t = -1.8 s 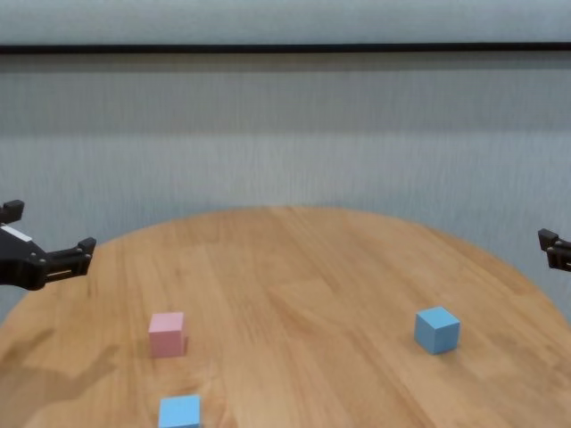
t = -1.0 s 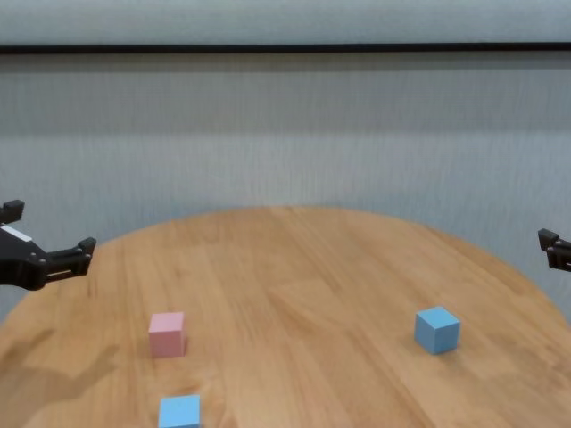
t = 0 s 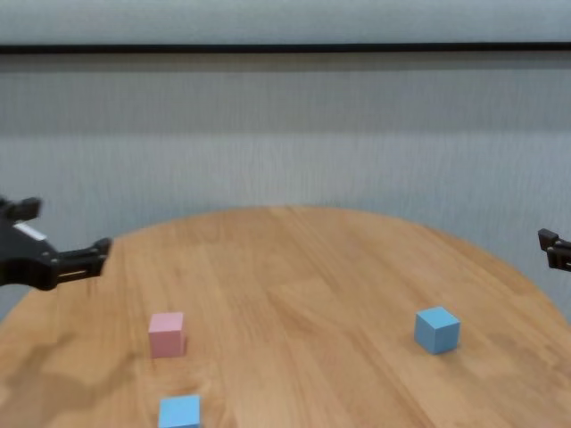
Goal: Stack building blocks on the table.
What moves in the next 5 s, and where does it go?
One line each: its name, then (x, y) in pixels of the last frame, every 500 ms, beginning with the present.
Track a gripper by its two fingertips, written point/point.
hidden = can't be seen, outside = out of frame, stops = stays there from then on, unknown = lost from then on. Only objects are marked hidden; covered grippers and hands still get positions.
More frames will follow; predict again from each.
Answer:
robot's left gripper: (47, 189)/(111, 230) (92, 179)/(148, 228) (96, 164)/(143, 217) (96, 178)/(137, 233) (119, 210)/(152, 270) (136, 244)/(161, 309) (149, 269)/(168, 336) (167, 290)/(185, 361) (178, 319)/(195, 395) (187, 338)/(204, 416) (192, 343)/(210, 419)

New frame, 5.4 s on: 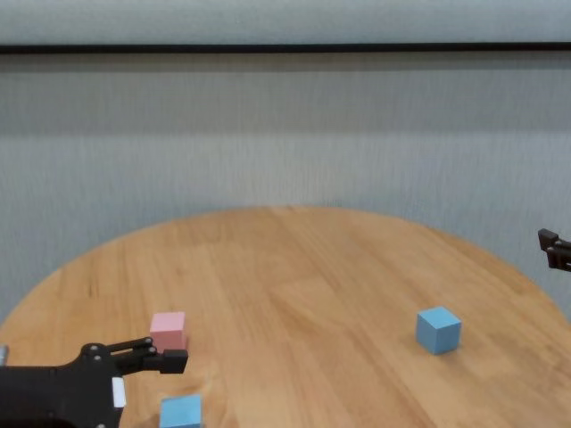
blue cube block: (180, 419) (180, 419) (180, 419) (180, 419) (180, 419) (180, 419) (180, 419) (180, 419) (181, 420) (184, 421) (192, 409)
robot's left gripper: (194, 346)/(213, 421) (197, 347)/(217, 419) (191, 341)/(212, 410) (184, 333)/(207, 399) (186, 342)/(208, 410) (189, 355)/(210, 424) (191, 361)/outside (193, 368)/outside (195, 373)/outside (198, 381)/outside (197, 388)/(208, 423)

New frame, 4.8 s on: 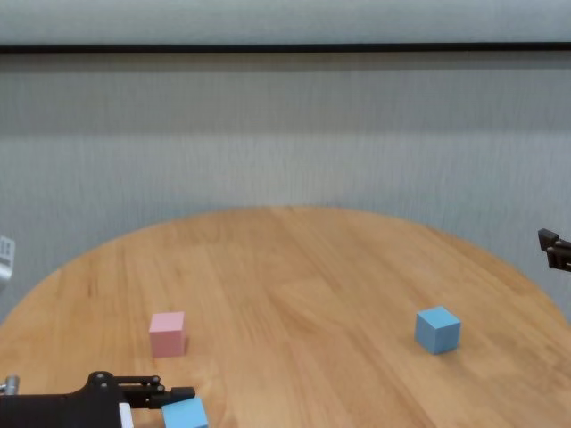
blue cube block: (186, 422) (202, 389) (218, 356) (239, 334) (267, 328) (296, 322) (313, 319) (311, 323) (309, 330) (308, 339) (307, 348)
robot's left gripper: (199, 386)/outside (196, 379)/(205, 407) (213, 326)/(224, 353) (254, 292)/(266, 319) (278, 278)/(291, 302) (301, 281)/(316, 304) (316, 282)/(331, 302) (313, 287)/(328, 306) (316, 307)/(331, 327) (315, 312)/(330, 332) (307, 305)/(327, 330)

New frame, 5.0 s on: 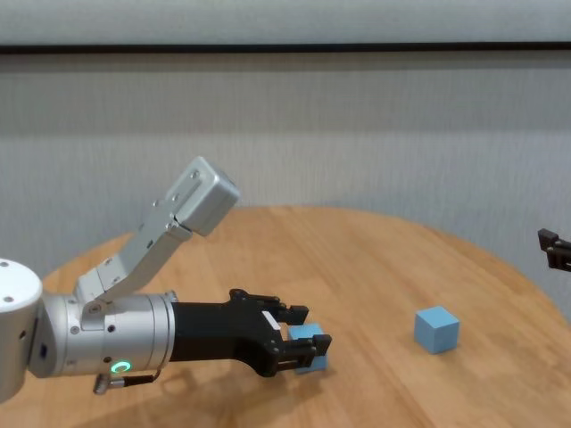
robot's left gripper: (307, 305)/(327, 330) (280, 274)/(313, 311) (203, 232)/(244, 276) (132, 220)/(174, 271) (127, 221)/(168, 273) (130, 221)/(172, 273) stops
robot's right gripper: (539, 234)/outside (539, 234)/outside (539, 234)/outside (533, 235)/outside (507, 249)/outside (473, 277)/(538, 254) (440, 295)/(502, 277) (426, 310)/(487, 292) (423, 320)/(485, 303) (418, 329)/(479, 311) (412, 332)/(472, 313)

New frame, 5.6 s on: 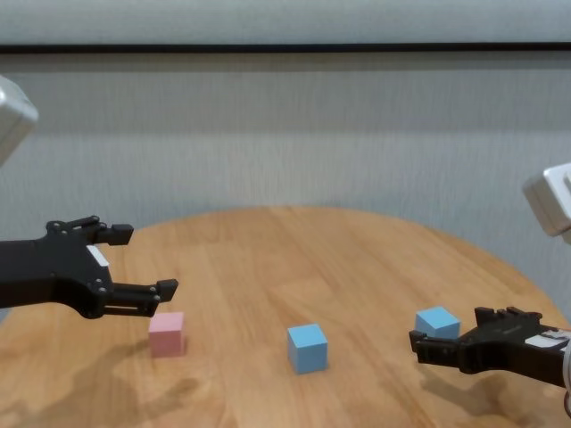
blue cube block: (437, 330) (437, 330) (437, 330) (437, 330) (437, 330) (438, 329) (442, 327) (435, 304) (413, 282) (370, 272) (343, 279)
robot's right gripper: (407, 334)/(467, 315) (401, 335)/(461, 316) (400, 336)/(459, 316) (404, 335)/(463, 317) (409, 333)/(461, 318) (420, 329)/(454, 320) (429, 325)/(452, 319) (428, 308)/(450, 302) (402, 278)/(423, 271) (359, 271)/(379, 262) (332, 286)/(352, 276)

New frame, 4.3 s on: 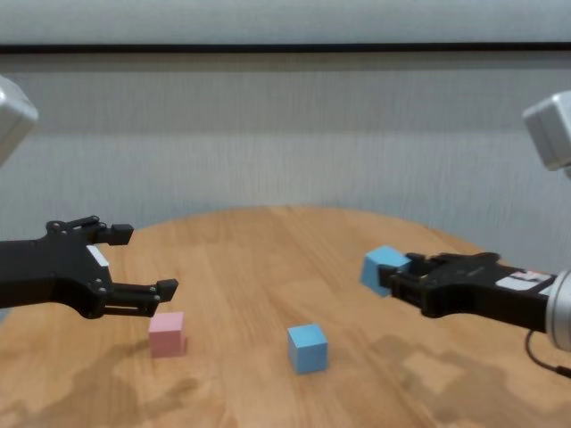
blue cube block: (385, 271) (349, 273) (335, 289) (322, 304) (313, 305) (313, 311) (314, 315) (313, 317) (311, 319) (311, 322) (311, 327)
robot's right gripper: (375, 270)/(395, 262) (341, 278)/(361, 269) (322, 299)/(342, 289) (313, 306)/(332, 295) (306, 306)/(326, 294) (305, 312)/(325, 300) (306, 316)/(326, 304) (304, 317)/(324, 305) (303, 319)/(322, 307) (303, 322)/(322, 309) (299, 321)/(325, 305)

